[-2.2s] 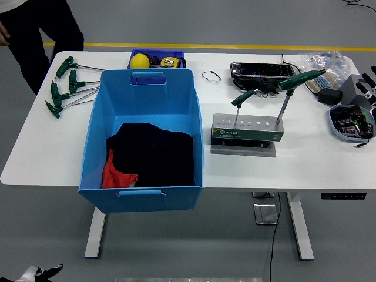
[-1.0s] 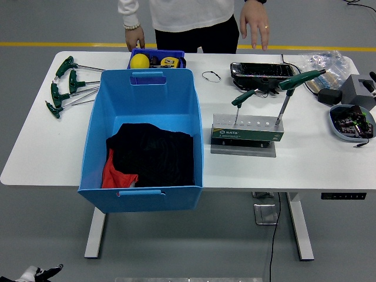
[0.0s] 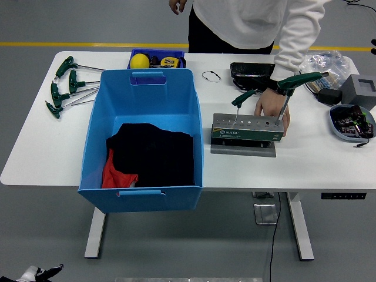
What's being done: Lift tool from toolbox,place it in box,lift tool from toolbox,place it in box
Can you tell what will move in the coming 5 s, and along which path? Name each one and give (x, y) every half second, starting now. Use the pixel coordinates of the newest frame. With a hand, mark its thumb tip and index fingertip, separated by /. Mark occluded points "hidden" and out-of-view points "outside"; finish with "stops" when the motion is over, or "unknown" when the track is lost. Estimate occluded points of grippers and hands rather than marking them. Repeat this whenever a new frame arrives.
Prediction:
large green T-handle hex wrench: (295, 90) (296, 92) (295, 92) (295, 93) (295, 92) (295, 92) (295, 92) (295, 92) (295, 91) (297, 90) (301, 83)
right robot hand: (371, 51)/(372, 41) (315, 51)/(320, 25) (278, 85)/(286, 49) (275, 93)/(284, 67) (280, 99)/(292, 75) (280, 99)/(294, 75) (280, 99)/(295, 75) (277, 100)/(294, 75) (276, 100)/(292, 74) (277, 98)/(294, 73) (282, 88)/(301, 66)

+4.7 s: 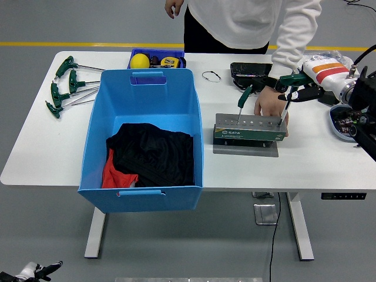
large green T-handle hex wrench: (298, 89) (304, 78) (315, 55) (321, 35) (312, 25) (280, 19) (203, 65) (189, 112) (186, 131) (178, 145) (147, 165)
right robot hand: (278, 97)/(295, 72) (286, 82)/(304, 62) (296, 60)/(317, 38) (304, 35)/(325, 18) (296, 22)/(317, 9) (264, 15)/(286, 4) (184, 62)/(206, 45) (175, 115)/(187, 94) (174, 135)/(182, 115) (173, 149)/(176, 128) (171, 152)/(169, 128)
left robot hand: (62, 263)/(51, 280) (60, 263)/(49, 280) (58, 266)/(47, 281) (57, 269)/(46, 281) (56, 271)/(45, 281) (56, 270)/(45, 281) (56, 268)/(45, 281) (56, 267)/(45, 281) (56, 267)/(45, 281) stops
human hand on the left: (176, 15)/(173, 18) (176, 16)/(173, 20) (177, 16)/(174, 19) (178, 15)/(176, 18) (180, 15)/(178, 19) (180, 16)/(179, 19) outside outside outside outside (182, 4)/(179, 6)
human hand on the right: (256, 118)/(269, 127) (250, 108)/(265, 118) (235, 110)/(244, 119) (230, 113)/(236, 120) stops

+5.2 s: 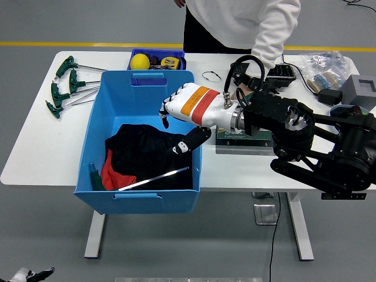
right robot hand: (167, 152)/(166, 127) (181, 120)/(184, 97) (230, 103)/(237, 82) (222, 112)/(222, 85) (223, 120)/(227, 99) (227, 122)/(233, 104) (233, 124)/(240, 107) (233, 124)/(241, 107) (233, 126)/(241, 110) (233, 128)/(243, 113) (237, 130)/(246, 115)
left robot hand: (54, 269)/(43, 281) (55, 267)/(44, 281) (55, 268)/(44, 281) (56, 267)/(45, 281) (58, 263)/(46, 280) (58, 261)/(46, 277) (58, 259)/(46, 275) (58, 260)/(46, 276) (56, 262)/(44, 278) (55, 264)/(44, 280) (55, 266)/(43, 281)
human hand on the left: (183, 6)/(180, 8) (184, 8)/(182, 10) (184, 11)/(182, 14) (184, 11)/(182, 14) (184, 11)/(182, 12) (184, 11)/(181, 12) (184, 11)/(181, 12) (185, 11)/(182, 13) (185, 12)/(183, 14) (184, 13)/(182, 15) (179, 14)/(176, 16)

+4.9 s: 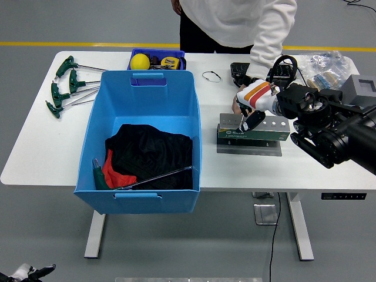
small green T-handle hex wrench: (248, 106) (249, 106) (247, 101) (246, 86) (234, 52) (201, 57) (170, 103) (166, 129) (157, 142) (152, 157) (152, 157)
right robot hand: (237, 130)/(246, 115) (236, 128)/(247, 114) (229, 117)/(246, 103) (224, 93)/(242, 79) (208, 56)/(239, 46) (171, 61)/(213, 53) (143, 110)/(181, 99) (143, 143)/(172, 127) (147, 162)/(154, 140) (156, 153)/(146, 114) (199, 121)/(192, 77)
human hand on the left: (182, 14)/(180, 16) (165, 16)/(163, 18) (146, 19)/(146, 26) (161, 10)/(159, 14) outside outside outside outside outside outside outside
human hand on the right: (234, 113)/(239, 120) (229, 105)/(236, 117) outside (180, 18)/(188, 27) (206, 30)/(211, 38) (151, 33)/(154, 39) (74, 22)/(77, 28) (6, 17)/(11, 23) outside outside outside

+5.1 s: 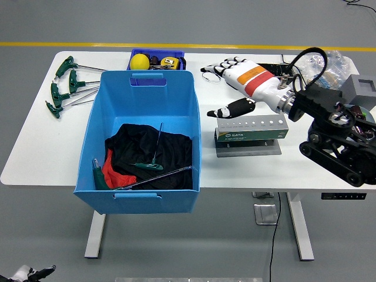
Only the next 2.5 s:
right robot hand: (207, 114)/(201, 70) (254, 113)/(267, 69) (308, 110)/(316, 89) (332, 106)/(344, 85) (338, 103)/(351, 81) (342, 101)/(357, 79)
left robot hand: (55, 267)/(43, 281) (57, 273)/(46, 281) (58, 276)/(48, 281) (65, 276)/(53, 281) (65, 272)/(54, 281) (68, 268)/(55, 281)

